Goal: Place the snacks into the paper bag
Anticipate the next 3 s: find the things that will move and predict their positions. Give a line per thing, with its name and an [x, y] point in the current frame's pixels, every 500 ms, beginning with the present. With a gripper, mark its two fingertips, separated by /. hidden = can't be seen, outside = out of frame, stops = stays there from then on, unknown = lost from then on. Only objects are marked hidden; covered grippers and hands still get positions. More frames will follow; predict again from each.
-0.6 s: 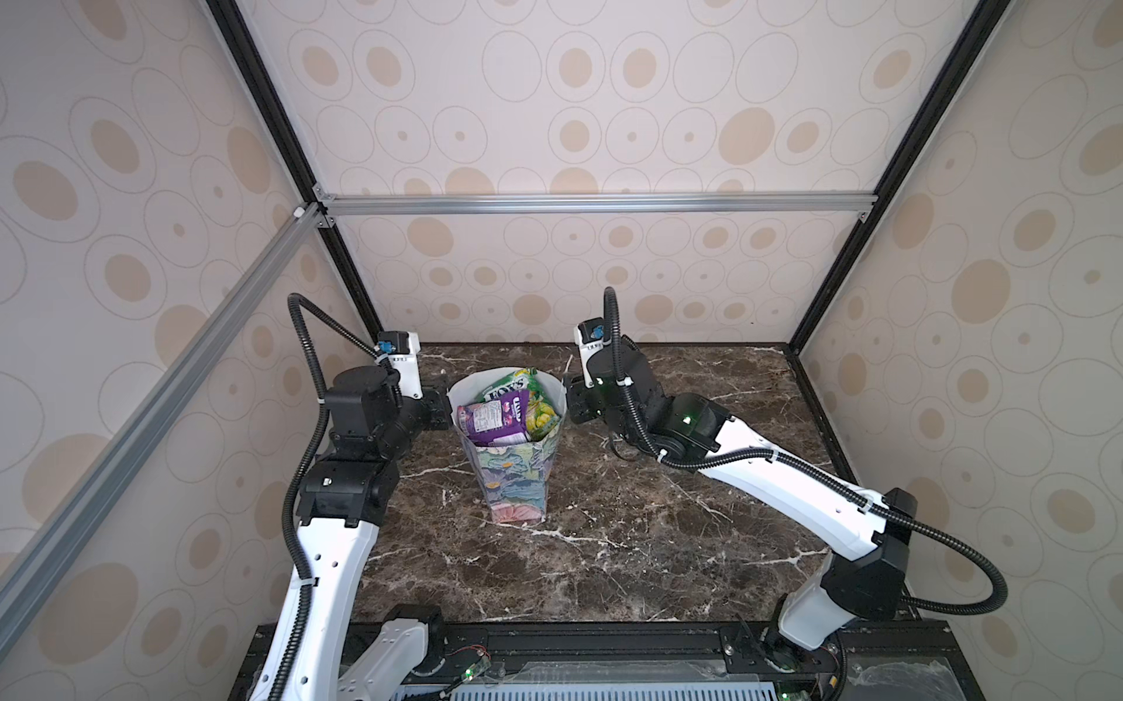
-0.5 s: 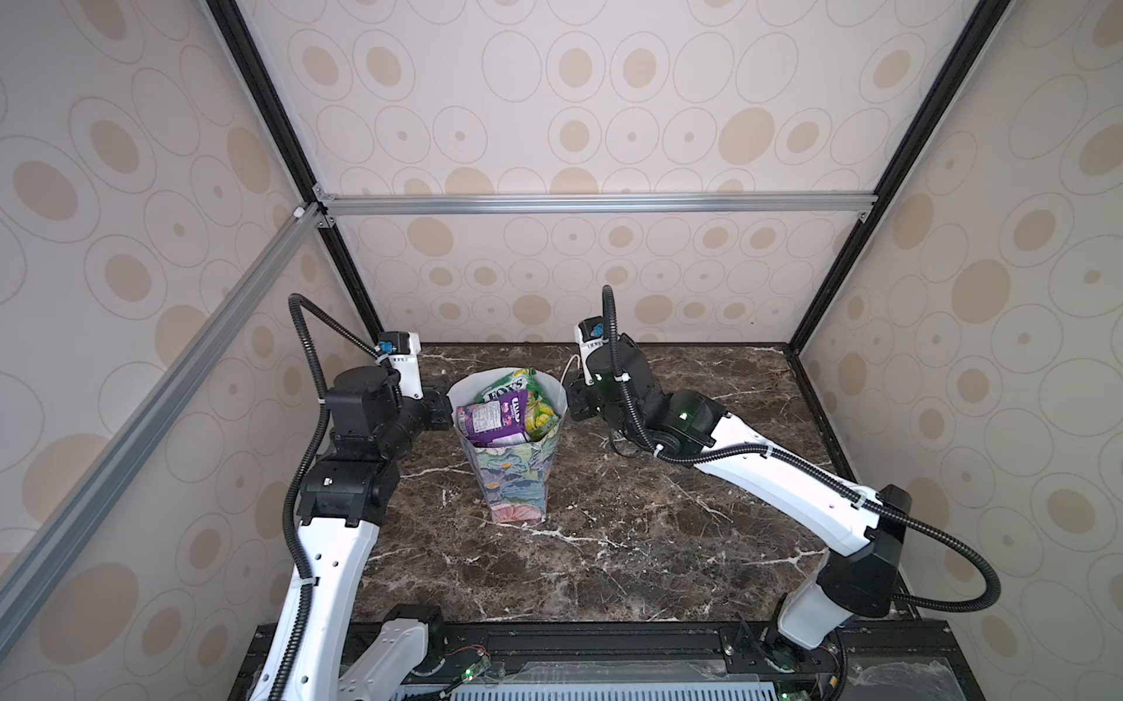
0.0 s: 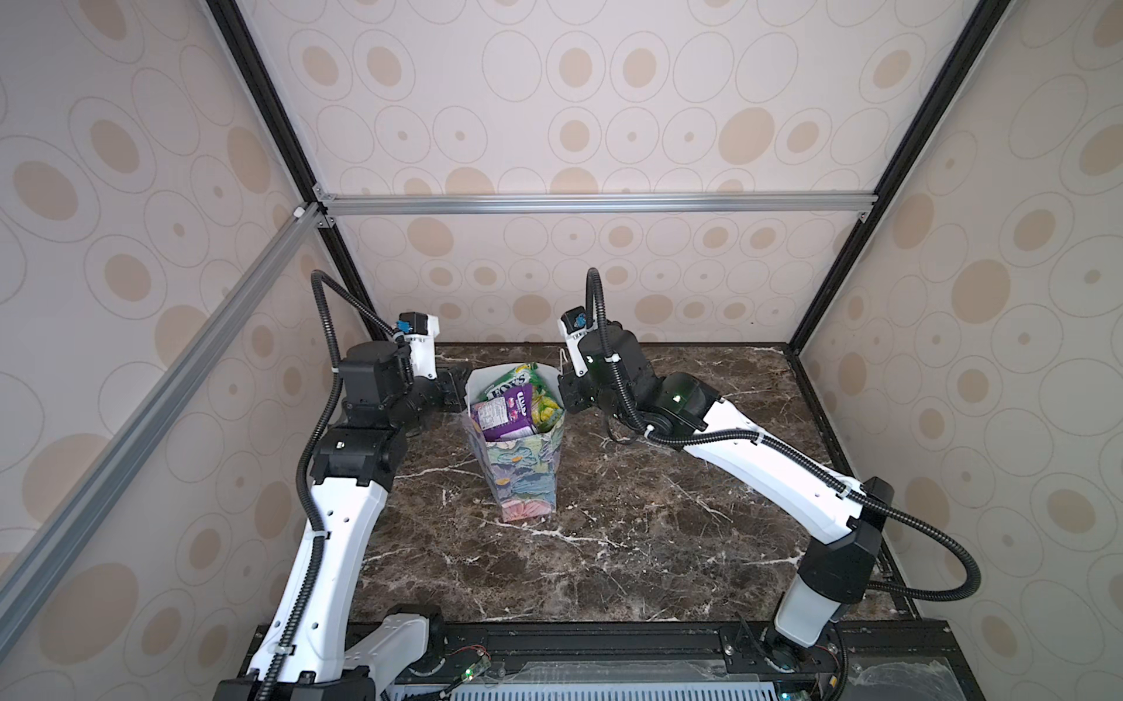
colorful paper bag with snacks: [516, 436] [560, 428] [583, 436] stops
robot's left gripper: [471, 366]/[471, 366] [518, 358]/[518, 358] [506, 354]/[524, 356] [431, 329]/[487, 326] [396, 449]/[442, 433] [400, 450]/[445, 437] [425, 441]/[469, 438]
robot's right gripper: [563, 362]/[563, 362] [605, 359]/[605, 359] [617, 361]/[628, 358] [655, 344]/[692, 334] [758, 431]/[807, 438] [726, 455]/[771, 458] [715, 434]/[758, 434]

